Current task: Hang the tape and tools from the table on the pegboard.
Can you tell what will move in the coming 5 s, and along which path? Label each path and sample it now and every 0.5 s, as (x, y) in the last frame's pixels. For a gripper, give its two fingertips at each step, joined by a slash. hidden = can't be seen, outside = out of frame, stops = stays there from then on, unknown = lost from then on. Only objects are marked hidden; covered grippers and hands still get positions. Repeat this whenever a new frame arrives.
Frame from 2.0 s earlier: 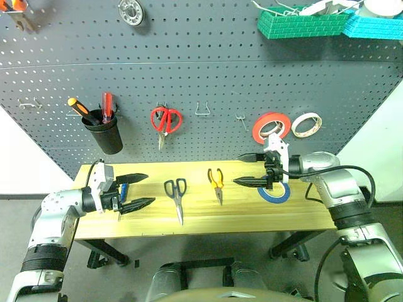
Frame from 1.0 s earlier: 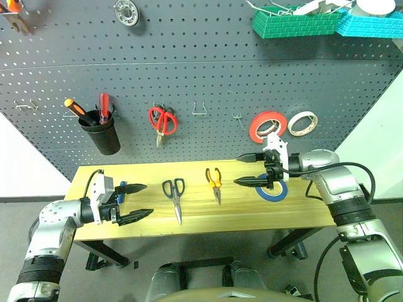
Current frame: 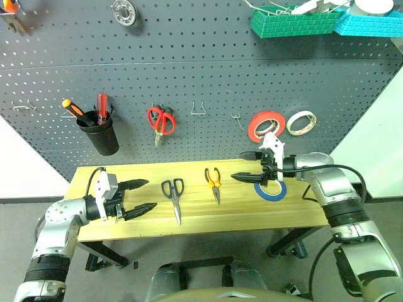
blue tape roll: (270, 187) (272, 184) (272, 180) (272, 177) (274, 171) (274, 164) (273, 159) (269, 162) (260, 154) (252, 113) (234, 109)
orange-handled pliers: (213, 184) (213, 181) (214, 177) (214, 174) (215, 168) (212, 163) (210, 159) (210, 159) (210, 159) (210, 163) (206, 166)
blue-handled scissors: (174, 197) (174, 194) (174, 191) (173, 188) (173, 183) (170, 179) (168, 176) (168, 176) (168, 176) (167, 179) (166, 184)
blue screwdriver: (120, 198) (118, 196) (117, 193) (116, 190) (114, 185) (108, 182) (104, 180) (104, 180) (105, 180) (107, 186) (105, 191)
left gripper: (149, 181)/(157, 204) (150, 177)/(161, 198) (155, 174)/(166, 195) (161, 171)/(172, 193) (171, 165)/(181, 187) (185, 159)/(195, 182) (197, 155)/(207, 177) (195, 161)/(204, 182) (186, 161)/(195, 186) (172, 140)/(183, 164) (169, 137)/(181, 160)
right gripper: (238, 155)/(230, 176) (236, 160)/(227, 179) (244, 161)/(234, 179) (252, 163)/(241, 179) (262, 165)/(249, 179) (264, 162)/(254, 177) (266, 160)/(259, 175) (264, 167)/(261, 174) (257, 165)/(252, 172) (248, 129)/(241, 139) (229, 122)/(224, 130)

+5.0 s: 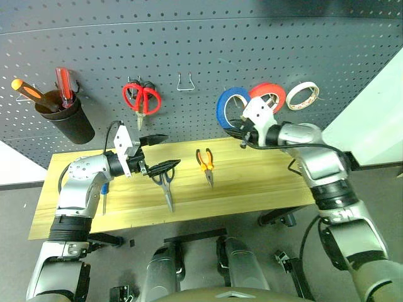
blue tape roll: (234, 109) (229, 101) (228, 102) (232, 100) (241, 84) (244, 81) (245, 81) (247, 80) (244, 82) (238, 93) (235, 99)
orange-handled pliers: (206, 166) (206, 167) (206, 167) (208, 165) (212, 155) (212, 152) (212, 150) (216, 148) (217, 128) (206, 91) (199, 70)
blue-handled scissors: (166, 184) (165, 184) (165, 184) (167, 182) (168, 172) (168, 171) (169, 171) (169, 171) (167, 172) (167, 177) (167, 180)
blue screwdriver: (105, 191) (105, 191) (105, 191) (107, 187) (105, 175) (105, 173) (105, 173) (105, 173) (104, 175) (105, 181) (107, 183)
left gripper: (169, 137)/(181, 160) (164, 139)/(177, 163) (157, 154)/(171, 174) (149, 163)/(163, 179) (156, 159)/(171, 176) (159, 158)/(174, 176) (162, 155)/(176, 177) (165, 153)/(175, 177) (145, 137)/(155, 164) (127, 120)/(140, 149) (121, 113)/(137, 142)
right gripper: (229, 122)/(224, 130) (229, 119)/(216, 129) (233, 139)/(221, 160) (228, 148)/(210, 159) (222, 145)/(205, 152) (218, 147)/(206, 152) (215, 150)/(208, 153) (218, 147)/(211, 150) (220, 132)/(213, 136) (210, 100)/(202, 104) (202, 80)/(194, 81)

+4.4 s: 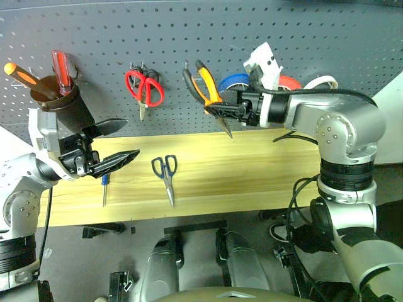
blue tape roll: (238, 92) (236, 98) (234, 104) (233, 106) (233, 106) (232, 106) (239, 105) (242, 93) (247, 82) (246, 81) (242, 80)
orange-handled pliers: (207, 95) (201, 74) (194, 54) (192, 62) (193, 80) (193, 81) (199, 78) (199, 63) (200, 48) (198, 47) (193, 47)
blue-handled scissors: (167, 177) (167, 179) (167, 182) (167, 183) (168, 183) (167, 184) (171, 181) (171, 175) (170, 169) (166, 169) (155, 170)
blue screwdriver: (105, 181) (107, 182) (108, 184) (110, 185) (110, 185) (109, 186) (113, 182) (111, 175) (108, 169) (106, 169) (103, 171)
left gripper: (128, 121)/(140, 150) (122, 115)/(138, 143) (116, 108)/(135, 136) (116, 109)/(135, 137) (118, 115)/(137, 142) (123, 133)/(147, 149) (143, 156)/(168, 161) (156, 175)/(178, 179) (160, 178)/(176, 180) (164, 178)/(169, 179) (152, 178)/(157, 178)
right gripper: (212, 104)/(204, 108) (203, 84)/(195, 86) (195, 63)/(187, 63) (194, 69)/(185, 70) (214, 28)/(184, 48) (210, 116)/(203, 140) (214, 143)/(213, 167) (229, 154)/(230, 176) (232, 156)/(235, 180) (233, 154)/(235, 178) (233, 148)/(235, 172)

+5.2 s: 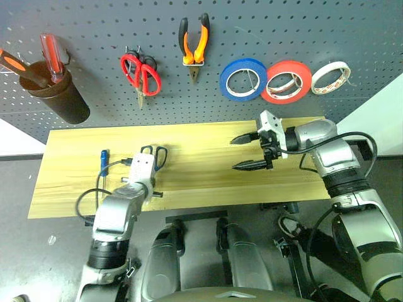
blue tape roll: (243, 79) (242, 88) (241, 97) (239, 104) (240, 104) (240, 105) (241, 105) (246, 102) (252, 88) (255, 78) (256, 76)
orange-handled pliers: (194, 46) (196, 57) (199, 69) (200, 77) (201, 78) (201, 79) (202, 79) (206, 75) (209, 56) (208, 43) (207, 41)
blue-handled scissors: (152, 169) (154, 146) (157, 124) (157, 112) (151, 113) (156, 108) (159, 107) (161, 103) (159, 88) (155, 78) (152, 77)
blue screwdriver: (103, 171) (107, 175) (111, 180) (114, 184) (115, 184) (115, 184) (115, 183) (118, 178) (115, 169) (111, 165) (109, 166)
left gripper: (149, 177)/(153, 177) (151, 158)/(156, 160) (153, 140)/(159, 143) (153, 129)/(159, 132) (148, 128)/(154, 130) (150, 120)/(159, 124) (127, 132)/(154, 140) (92, 162)/(120, 165) (95, 159)/(120, 162) (101, 166)/(120, 167) (104, 168)/(113, 168)
right gripper: (230, 143)/(232, 167) (229, 125)/(230, 152) (228, 108)/(228, 137) (229, 96)/(227, 127) (231, 97)/(228, 128) (230, 101)/(227, 132) (221, 121)/(219, 150) (197, 147)/(194, 172) (193, 147)/(187, 169) (198, 149)/(190, 169) (204, 148)/(195, 168)

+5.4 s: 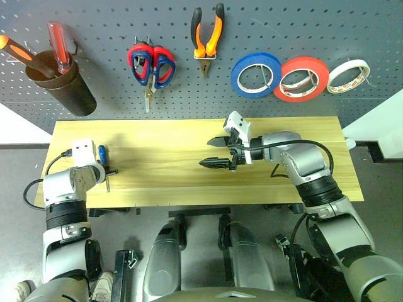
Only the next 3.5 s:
blue tape roll: (256, 75) (256, 77) (249, 92) (242, 105) (241, 109) (240, 111) stops
orange-handled pliers: (207, 40) (208, 41) (207, 61) (205, 76) (203, 83) (203, 86) stops
blue-handled scissors: (151, 76) (152, 77) (158, 90) (161, 103) (162, 108) (161, 109) (161, 111) (160, 113)
blue screwdriver: (105, 165) (96, 155) (105, 134) (82, 68) (57, 39) (82, 92) (77, 106) (77, 108)
left gripper: (103, 168)/(108, 168) (94, 159)/(100, 158) (102, 140)/(110, 140) (78, 74)/(92, 77) (53, 42)/(67, 43) (64, 67)/(90, 67) (81, 91)/(115, 98) (117, 154)/(134, 176)
right gripper: (207, 143)/(199, 163) (210, 135)/(206, 159) (213, 114)/(213, 142) (213, 89)/(214, 120) (213, 75)/(210, 105) (214, 77)/(210, 108) (224, 96)/(220, 124) (220, 124)/(218, 148)

